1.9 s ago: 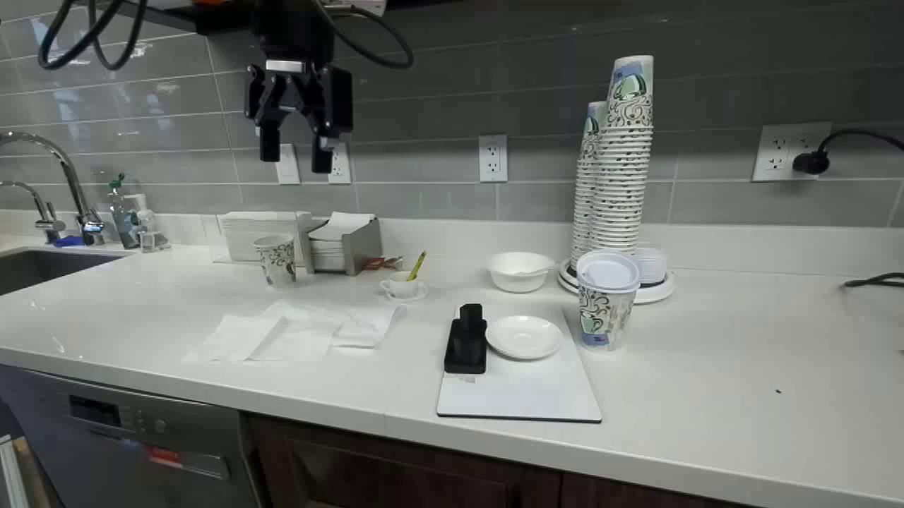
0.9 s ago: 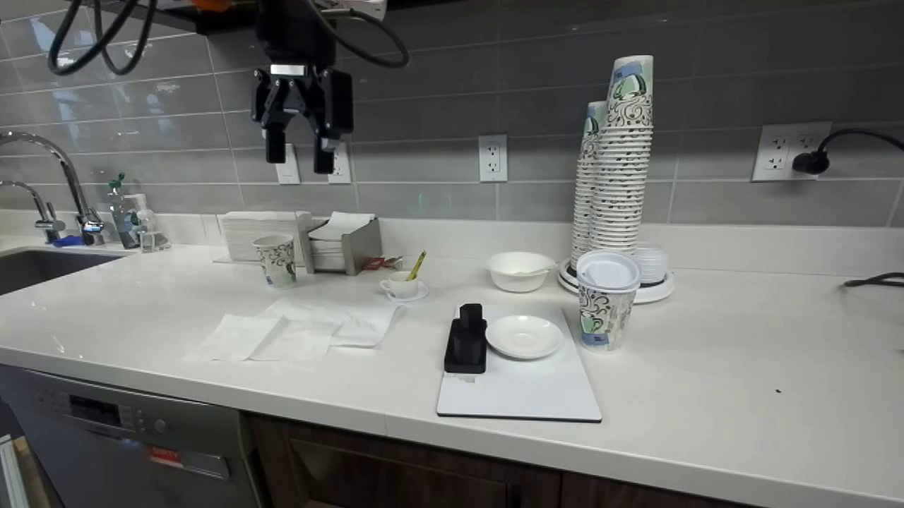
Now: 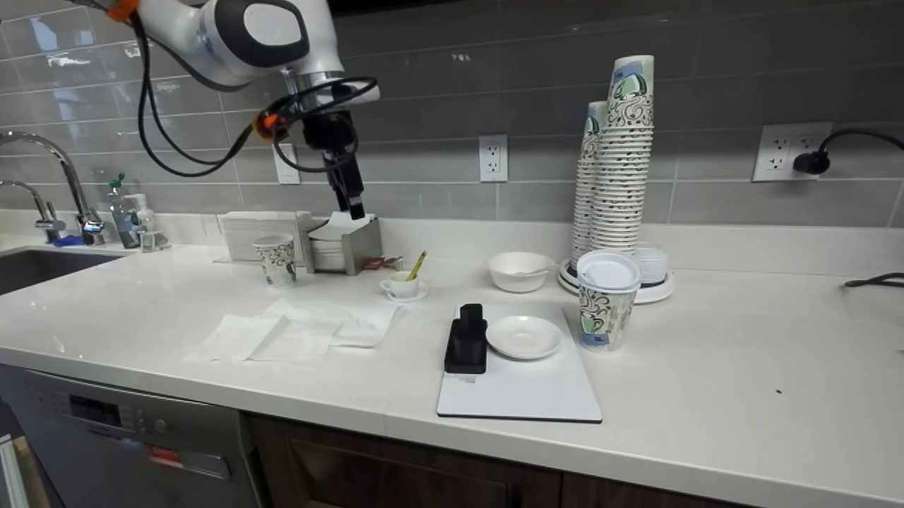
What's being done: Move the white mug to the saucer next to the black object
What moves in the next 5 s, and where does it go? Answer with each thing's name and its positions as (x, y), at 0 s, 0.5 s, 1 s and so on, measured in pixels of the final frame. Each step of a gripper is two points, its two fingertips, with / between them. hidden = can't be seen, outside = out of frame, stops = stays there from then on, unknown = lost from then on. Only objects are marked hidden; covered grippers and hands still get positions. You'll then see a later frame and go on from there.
gripper: (359, 218)/(348, 211) (364, 240)/(362, 233) (365, 239)/(364, 232) (367, 239)/(367, 232) (364, 252)/(371, 243) (360, 267)/(372, 257) (368, 274)/(380, 264) (377, 281)/(383, 276) (377, 284)/(386, 276) (382, 288)/(386, 284) (388, 289)/(389, 288)

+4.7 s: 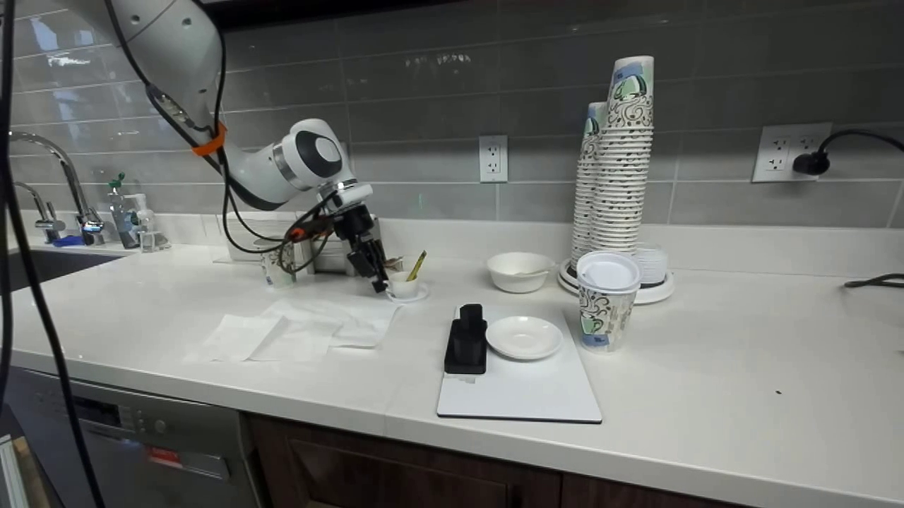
white mug: (403, 285) (409, 271) (414, 257) (433, 255) (454, 255) (475, 255) (497, 276) (513, 298) (524, 320) stops
yellow stick packet: (417, 267) (424, 251) (431, 235) (451, 232) (473, 232) (494, 231) (517, 255) (533, 281) (544, 306) stops
gripper: (383, 290)/(387, 286) (389, 287)/(390, 285) (397, 259)/(399, 258) (432, 247)/(435, 245) (458, 251)/(462, 249) (458, 254)/(462, 251) (482, 274)/(486, 271) (498, 296)/(502, 294) (509, 316)/(514, 314) stops

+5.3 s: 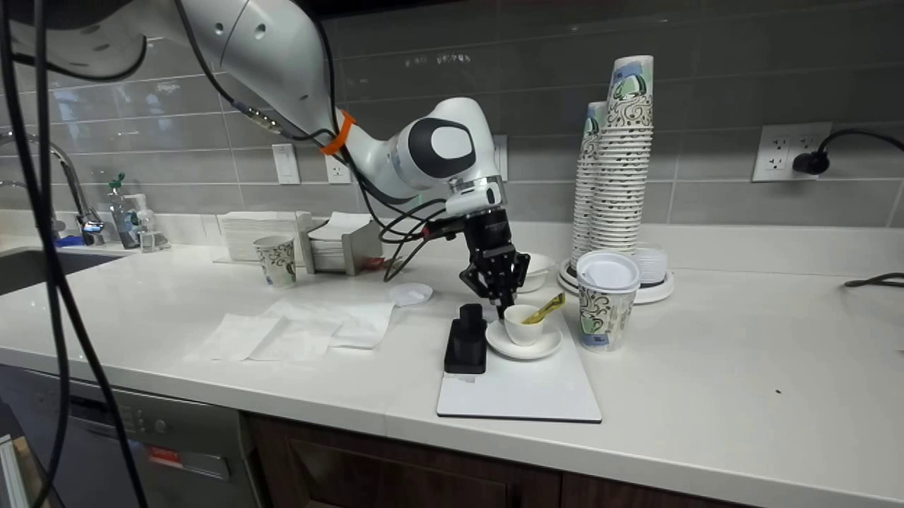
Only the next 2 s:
gripper: (507, 319)/(512, 317) (499, 313)/(522, 303) (459, 278)/(493, 265) (430, 254)/(452, 241) (408, 254)/(416, 242)

